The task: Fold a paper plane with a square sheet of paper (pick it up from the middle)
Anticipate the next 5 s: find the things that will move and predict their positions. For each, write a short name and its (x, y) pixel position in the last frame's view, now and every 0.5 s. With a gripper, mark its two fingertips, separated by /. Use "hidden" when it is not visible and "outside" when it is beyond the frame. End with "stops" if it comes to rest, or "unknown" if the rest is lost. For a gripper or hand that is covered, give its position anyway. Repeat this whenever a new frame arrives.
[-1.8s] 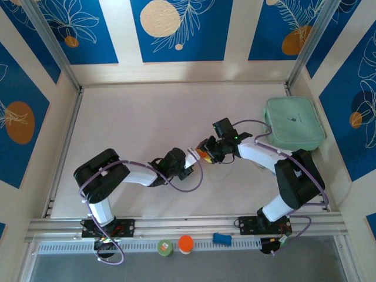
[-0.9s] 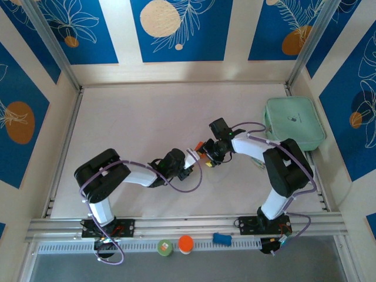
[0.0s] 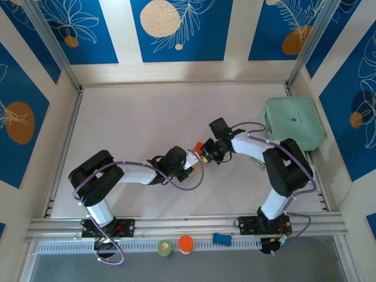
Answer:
robot's right gripper: (203, 158)/(203, 158) (202, 149)/(210, 158) (210, 148)/(219, 157) (204, 152)/(212, 158) (196, 151)/(204, 155) (193, 154)/(202, 157) stops

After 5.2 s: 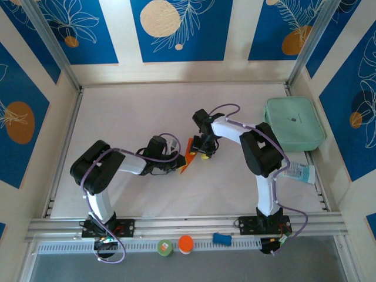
robot's right gripper: (194, 156)/(204, 159) (194, 155)/(203, 157) (191, 153)/(197, 155) (187, 153)/(189, 154) stops

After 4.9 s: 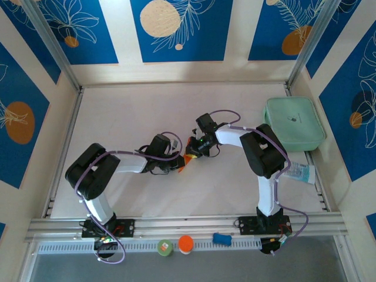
robot's left gripper: (185, 165)/(185, 164) (184, 165)/(184, 165) (185, 165)/(185, 164) (183, 170)/(183, 170) (182, 171)/(182, 170) (182, 169)/(183, 169) (184, 167)/(184, 166) (183, 167)/(184, 167) (184, 167)/(184, 167) (177, 176)/(177, 176) (183, 164)/(183, 164)

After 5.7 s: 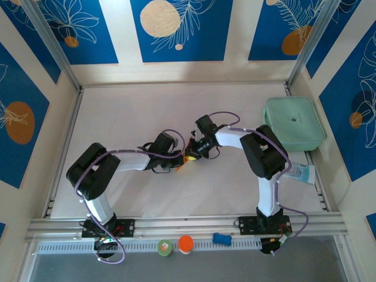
robot's left gripper: (182, 162)/(182, 162) (182, 162)/(182, 162) (183, 162)/(183, 162) (189, 156)/(189, 156) (188, 155)/(189, 155) (188, 155)/(189, 155) (187, 154)/(188, 154) (187, 154)/(188, 154) (187, 155)/(187, 155) (187, 155)/(188, 155) (181, 140)/(189, 138)
robot's right gripper: (187, 157)/(188, 157) (193, 150)/(194, 150) (194, 148)/(195, 149) (193, 150)/(194, 150) (196, 145)/(197, 145) (196, 147)/(197, 147) (203, 141)/(204, 141) (202, 139)/(202, 139) (195, 148)/(195, 148) (213, 139)/(213, 139) (209, 136)/(216, 138)

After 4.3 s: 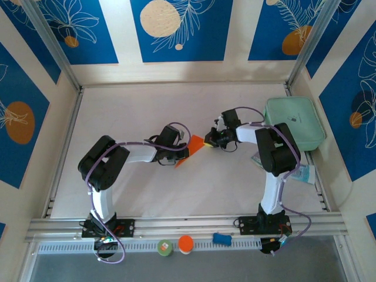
orange paper plane: (191, 149) (192, 149) (192, 150) (192, 150) (192, 151) (190, 150) (179, 146) (169, 154) (173, 156) stops
robot's left gripper: (187, 155)/(187, 155) (188, 153)/(191, 152) (154, 142)/(168, 138) (135, 147)/(155, 144) (135, 149)/(154, 145) (134, 149)/(153, 145) (129, 148)/(147, 142) (140, 156)/(154, 150) (154, 158)/(160, 154) (163, 158)/(166, 155) (167, 155)/(168, 155)
robot's right gripper: (206, 142)/(206, 142) (213, 133)/(215, 134) (198, 142)/(209, 146) (189, 146)/(202, 149) (195, 148)/(205, 151) (201, 148)/(201, 149) (186, 139)/(186, 139) (178, 149)/(178, 149) (180, 151)/(181, 152) stops

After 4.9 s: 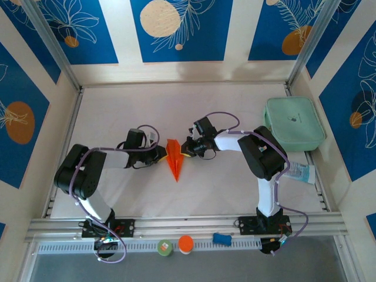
robot's left gripper: (167, 155)/(168, 154) (163, 155)/(163, 155) (161, 159)/(162, 158) (161, 160)/(165, 157) (169, 166)/(173, 164) (171, 165)/(175, 162) (177, 164)/(183, 162) (177, 165)/(184, 164) (176, 164)/(181, 164) (175, 164)/(178, 164) (173, 160)/(174, 160)
robot's right gripper: (182, 152)/(182, 152) (186, 153)/(186, 153) (186, 153)/(186, 153) (186, 153)/(186, 153) (185, 153)/(185, 153) (185, 153)/(185, 153) (185, 153)/(185, 153) (185, 153)/(185, 153) (185, 153)/(185, 153) (183, 152)/(186, 153) (195, 140)/(205, 145)

